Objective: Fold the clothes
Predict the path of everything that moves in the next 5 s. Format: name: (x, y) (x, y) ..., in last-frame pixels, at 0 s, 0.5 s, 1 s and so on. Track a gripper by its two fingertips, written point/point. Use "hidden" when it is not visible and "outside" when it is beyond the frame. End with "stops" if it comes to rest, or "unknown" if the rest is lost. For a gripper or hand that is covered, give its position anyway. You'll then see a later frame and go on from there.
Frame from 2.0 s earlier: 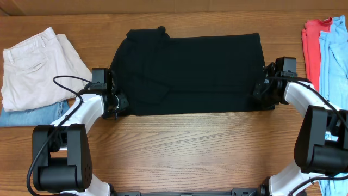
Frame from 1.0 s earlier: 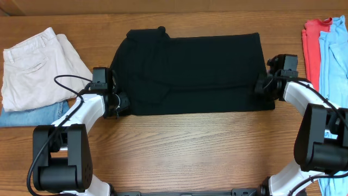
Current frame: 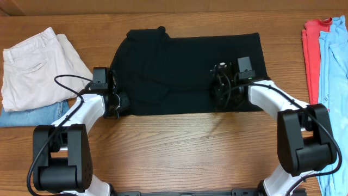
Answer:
black t-shirt: (190, 73) (190, 73) (190, 73) (190, 72) (188, 77) (185, 94) (185, 100) stops
robot's left gripper: (121, 106)/(127, 102) (121, 106)/(128, 102) (121, 106)/(129, 101) (120, 106)/(129, 101) (119, 111)/(129, 106) (117, 133)/(126, 127) (116, 141)/(126, 135) (103, 114)/(122, 105) (93, 72)/(115, 66) (112, 52)/(127, 49) (126, 59)/(136, 58)
robot's right gripper: (211, 94)/(217, 92) (216, 86)/(223, 84) (222, 80)/(233, 78) (249, 78)/(267, 79) (252, 96)/(268, 100) (255, 119)/(268, 124) (256, 123)/(269, 128) (267, 94)/(286, 103) (265, 91)/(285, 100) stops

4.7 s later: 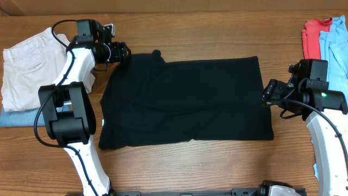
black t-shirt: (185, 100) (185, 100) (185, 100) (185, 100) (185, 100) (185, 100) (185, 100) (185, 100) (186, 102) (186, 108) (188, 115)
robot's left gripper: (117, 55)/(131, 52) (129, 58)/(135, 57) (127, 57)/(134, 56) (128, 60)/(131, 59) (126, 61)/(129, 61) (126, 62)/(129, 61) (126, 62)/(129, 62) (128, 62)/(128, 62) (124, 59)/(124, 59) (118, 76)/(118, 76) (120, 90)/(120, 90)
robot's right gripper: (264, 92)/(285, 100) (264, 93)/(285, 101) (262, 91)/(281, 98) (255, 72)/(275, 77) (252, 58)/(271, 60) (251, 59)/(267, 60) (250, 58)/(256, 58) (255, 60)/(255, 60) (263, 59)/(263, 59) (265, 79)/(265, 79) (276, 90)/(276, 90)

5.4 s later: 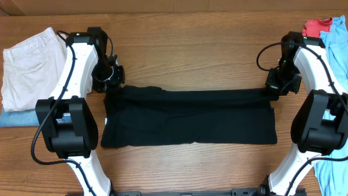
robot's left gripper: (120, 93)/(120, 93) (120, 106)/(120, 106) (119, 114)/(122, 113) (119, 120)/(123, 119) (114, 130)/(116, 130) (108, 101)/(126, 98) (122, 107)/(134, 104) (129, 119)/(129, 119) (119, 120)/(126, 119) (123, 128)/(131, 127) (121, 130)/(132, 129)
robot's right gripper: (275, 96)/(276, 96) (275, 104)/(277, 105) (273, 114)/(277, 115) (273, 114)/(277, 115) (273, 113)/(277, 114) (272, 113)/(277, 115) (270, 112)/(276, 114) (270, 112)/(276, 114) (270, 113)/(276, 115) (270, 112)/(276, 114) (269, 109)/(279, 114)

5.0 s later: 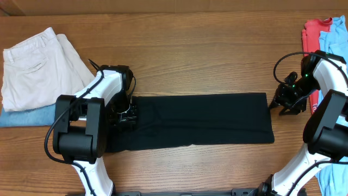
black t-shirt: (188, 120) (188, 120) (186, 120) (209, 112) (201, 113) (193, 115) stops
robot's left gripper: (121, 130)/(132, 129) (120, 131)/(133, 129) (121, 130)/(132, 129) (119, 107)/(134, 105) (116, 108)/(136, 105) (115, 108)/(136, 105) (115, 108)/(136, 105) (115, 109)/(136, 106) (120, 114)/(143, 108) (122, 114)/(146, 108) (122, 113)/(146, 107)
robot's right gripper: (269, 109)/(279, 114) (257, 119)/(272, 127) (257, 123)/(257, 123) (287, 102)/(287, 102) (256, 98)/(256, 98) (226, 103)/(227, 103) (213, 109)/(219, 108) (209, 106)/(216, 104) (220, 100)/(229, 99) (204, 111)/(217, 108) (204, 121)/(216, 118)

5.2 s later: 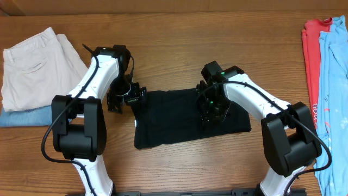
black t-shirt: (191, 115) (191, 115) (192, 117) (192, 118) (191, 118) (191, 119) (189, 119) (173, 114) (147, 103) (147, 102) (155, 104)
robot's left gripper: (123, 113)/(146, 107) (123, 113)/(146, 107) (123, 113)/(146, 107) (123, 113)/(146, 107) (122, 113)/(146, 107) (128, 120)/(150, 115) (146, 121)/(147, 121) (119, 110)/(120, 110) (91, 85)/(92, 84) (136, 89)/(138, 89) (158, 102)/(160, 102)
robot's right gripper: (202, 122)/(214, 119) (199, 116)/(210, 114) (208, 120)/(208, 120) (205, 123)/(212, 121) (196, 122)/(205, 120) (196, 122)/(205, 120) (196, 122)/(205, 120) (191, 104)/(203, 101) (215, 87)/(228, 87) (224, 87)/(237, 88) (225, 88)/(238, 88)

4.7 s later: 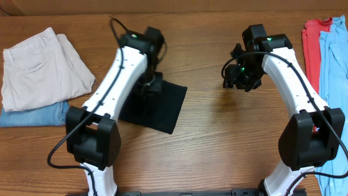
robot's left gripper: (147, 96)/(149, 97) (160, 101)/(163, 102) (161, 100)/(164, 101) (165, 104)/(177, 106) (150, 94)/(167, 96) (129, 85)/(147, 83) (132, 93)/(149, 91) (133, 95)/(150, 94) (134, 98)/(152, 96) stops
robot's right gripper: (225, 87)/(238, 88) (225, 88)/(238, 89) (225, 89)/(238, 89) (225, 89)/(238, 90) (222, 89)/(236, 89) (177, 89)/(193, 84) (171, 90)/(180, 88) (180, 99)/(191, 97) (192, 100)/(202, 98) (178, 102)/(190, 99) (156, 125)/(167, 120)

